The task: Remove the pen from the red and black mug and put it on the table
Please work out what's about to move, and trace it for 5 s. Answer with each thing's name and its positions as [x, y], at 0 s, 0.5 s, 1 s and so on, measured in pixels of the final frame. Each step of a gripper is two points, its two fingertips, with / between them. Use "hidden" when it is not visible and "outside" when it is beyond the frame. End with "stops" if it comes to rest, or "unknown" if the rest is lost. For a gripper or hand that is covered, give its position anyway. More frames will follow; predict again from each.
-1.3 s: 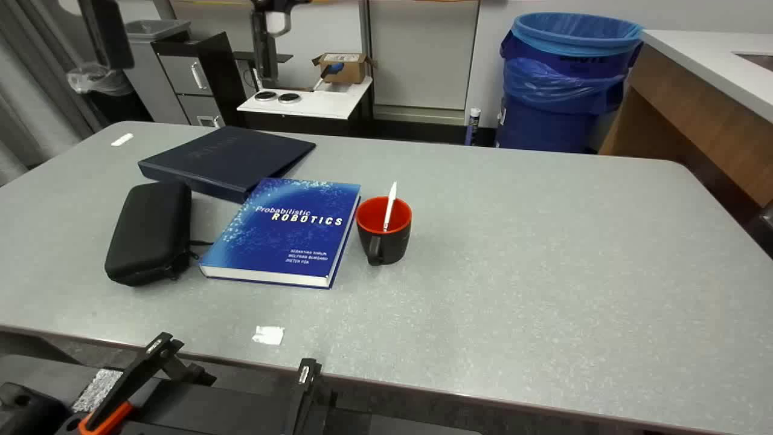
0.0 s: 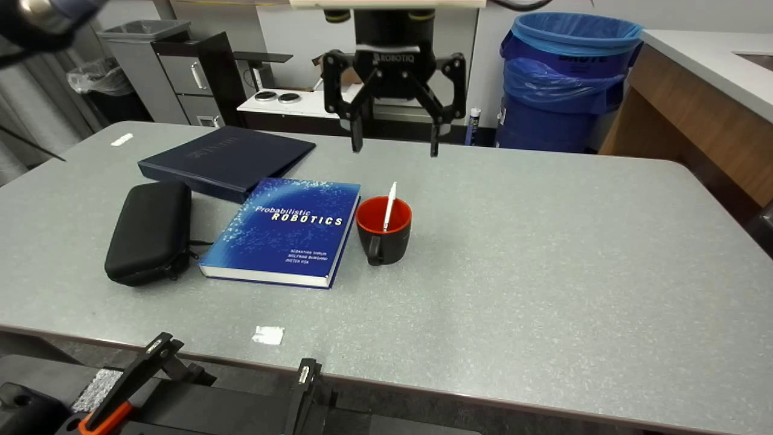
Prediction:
white pen: [389, 211] [389, 211] [389, 211] [389, 211] [389, 211] [391, 211] [391, 207] [406, 160] [412, 146] [409, 180] [414, 191]
gripper: [433, 152]/[362, 150] [444, 157]/[375, 154] [432, 177]/[371, 174] [428, 188]/[374, 184] [421, 194]/[376, 189] [408, 199]/[392, 197] [400, 196]/[393, 195] [423, 129]/[414, 127] [422, 126]/[415, 124] [420, 163]/[415, 161] [426, 183]/[421, 181]

